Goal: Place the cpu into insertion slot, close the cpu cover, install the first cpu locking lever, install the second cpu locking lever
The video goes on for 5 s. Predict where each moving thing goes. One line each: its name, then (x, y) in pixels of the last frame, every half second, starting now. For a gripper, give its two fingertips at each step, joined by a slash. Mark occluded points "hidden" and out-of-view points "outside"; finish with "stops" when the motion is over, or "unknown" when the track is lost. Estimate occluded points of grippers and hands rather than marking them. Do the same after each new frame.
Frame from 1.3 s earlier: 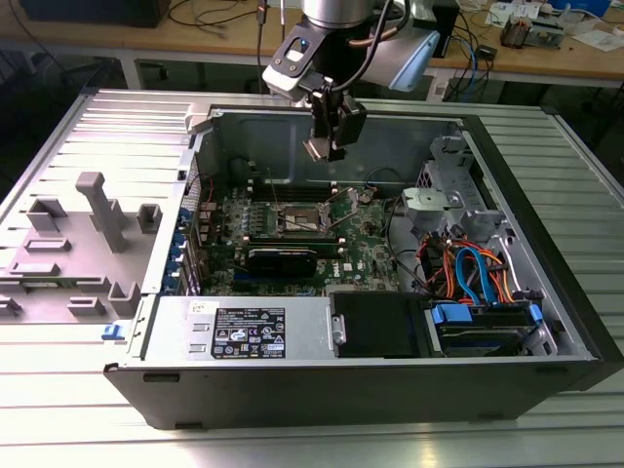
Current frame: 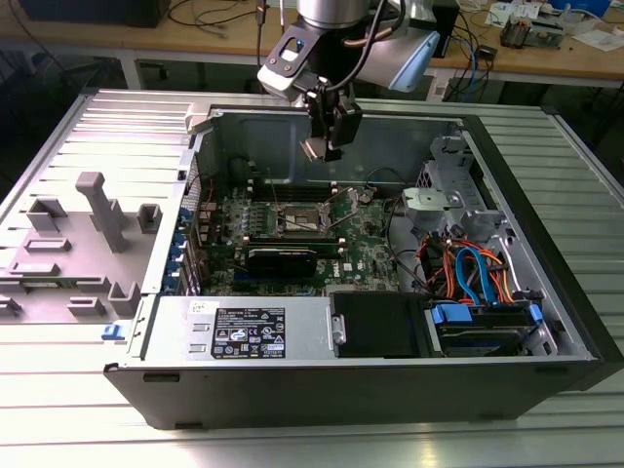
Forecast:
square silver CPU: (318, 149) (318, 150) (317, 150) (317, 151) (317, 152) (316, 153) (316, 154) (315, 156) (314, 159) (312, 163) (311, 167)
gripper: (330, 157)/(319, 138) (330, 158)/(319, 139) (329, 159)/(320, 140) (329, 160)/(320, 141) (329, 160)/(320, 141) (329, 161)/(320, 141) (329, 161)/(319, 142) (326, 165)/(318, 145) (324, 170)/(318, 150) (321, 175)/(315, 155) (317, 179)/(313, 159)

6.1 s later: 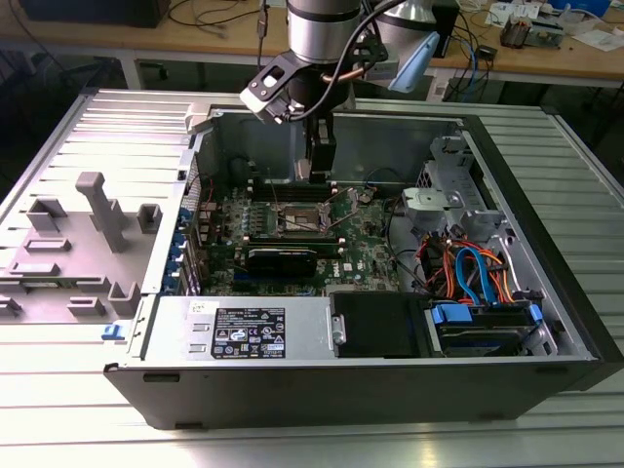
square silver CPU: (310, 169) (310, 169) (310, 171) (309, 173) (309, 175) (309, 178) (308, 181) stops
gripper: (316, 180)/(313, 160) (316, 181)/(313, 161) (315, 182)/(312, 162) (314, 184)/(312, 164) (314, 184)/(312, 165) (313, 190)/(311, 170) (313, 194)/(311, 174) stops

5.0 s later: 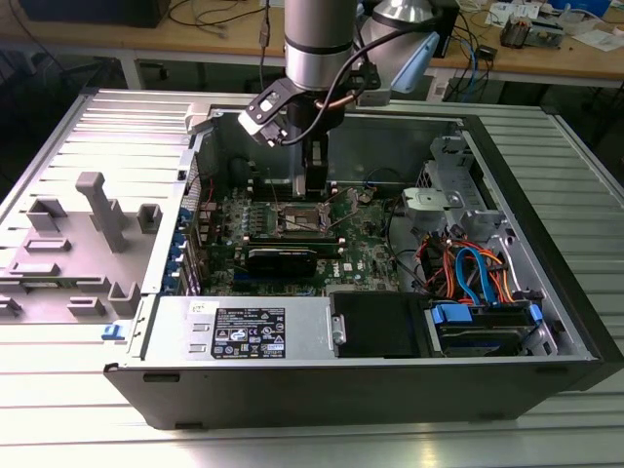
square silver CPU: (307, 185) (305, 187) (302, 189) (301, 190) (301, 192) (301, 194) (301, 196) (301, 198) (301, 203) stops
gripper: (312, 197)/(311, 177) (311, 199)/(310, 179) (307, 200)/(306, 180) (305, 201)/(304, 181) (304, 204)/(303, 184) (305, 207)/(304, 187) (306, 208)/(304, 189) (306, 211)/(304, 191) (306, 215)/(304, 195) stops

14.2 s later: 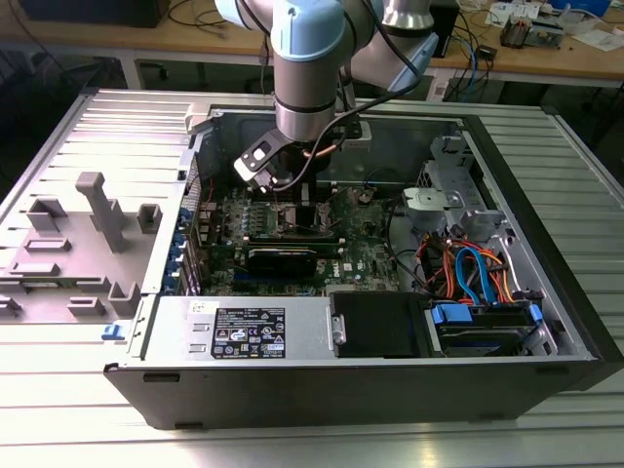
gripper: (303, 229)/(303, 210) (303, 229)/(303, 210) (303, 230)/(303, 210) (303, 230)/(303, 210) (303, 231)/(302, 208) (303, 231)/(302, 208) (304, 229)/(303, 206) (304, 225)/(303, 202) (304, 221)/(303, 201) (303, 213)/(303, 207) (303, 210)/(303, 210)

